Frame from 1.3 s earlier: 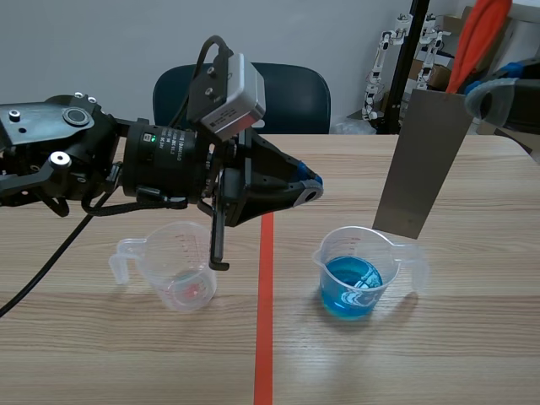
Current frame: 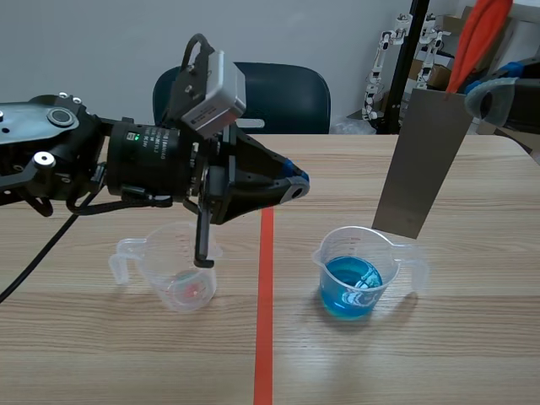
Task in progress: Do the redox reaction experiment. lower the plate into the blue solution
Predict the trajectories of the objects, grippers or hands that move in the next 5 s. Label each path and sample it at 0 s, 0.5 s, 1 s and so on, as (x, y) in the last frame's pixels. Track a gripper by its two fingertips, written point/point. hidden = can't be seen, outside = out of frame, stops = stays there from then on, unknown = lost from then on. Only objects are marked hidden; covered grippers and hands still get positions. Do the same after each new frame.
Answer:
metal plate with red tab: (433, 139) (423, 147) (415, 153) (406, 162) (391, 174) (384, 186) (383, 197) (383, 209) (379, 222) (377, 234) (378, 239)
robot's left gripper: (295, 172)/(295, 172) (79, 147)/(79, 147) outside outside outside outside (63, 387)/outside (63, 382)/outside stops
robot's right gripper: (481, 95)/(481, 94) (461, 111)/(461, 111) (462, 102)/(462, 102) (443, 128)/(443, 127) (427, 138)/(427, 137) (416, 154)/(416, 153) (415, 159)/(415, 159) (415, 176)/(415, 175) (409, 193)/(409, 193) (404, 205)/(405, 204) (407, 215)/(407, 214)

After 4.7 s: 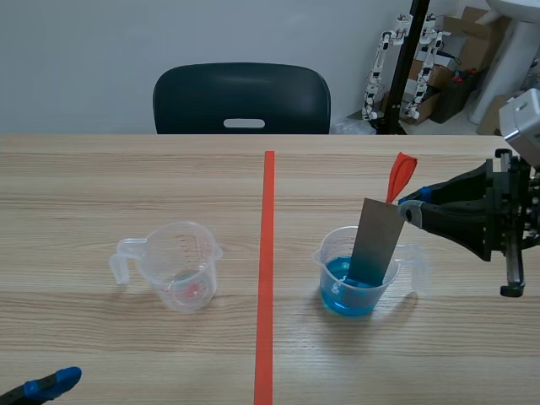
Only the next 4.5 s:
metal plate with red tab: (379, 235) (377, 241) (376, 243) (376, 243) (376, 244) (376, 245) stops
robot's right gripper: (408, 206)/(408, 206) (407, 215)/(407, 215) (406, 221)/(407, 220) (406, 221)/(406, 220) (406, 221)/(407, 221) (406, 225)/(406, 225) stops

